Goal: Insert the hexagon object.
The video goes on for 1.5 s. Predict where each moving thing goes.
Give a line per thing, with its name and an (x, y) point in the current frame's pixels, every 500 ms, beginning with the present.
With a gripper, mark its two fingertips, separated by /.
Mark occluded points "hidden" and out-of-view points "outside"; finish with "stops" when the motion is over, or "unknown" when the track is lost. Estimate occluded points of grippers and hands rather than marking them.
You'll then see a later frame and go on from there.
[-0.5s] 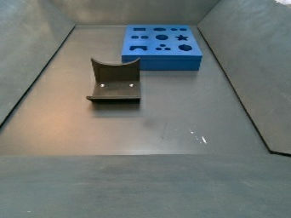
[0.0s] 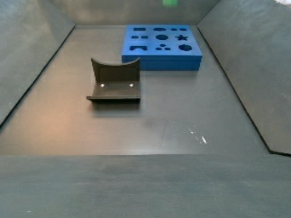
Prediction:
green hexagonal peg: (170, 1) (181, 13) (192, 21) (187, 29)
robot gripper: outside (172, 7)/(191, 7) (185, 18)/(202, 18) (179, 25)/(196, 25)

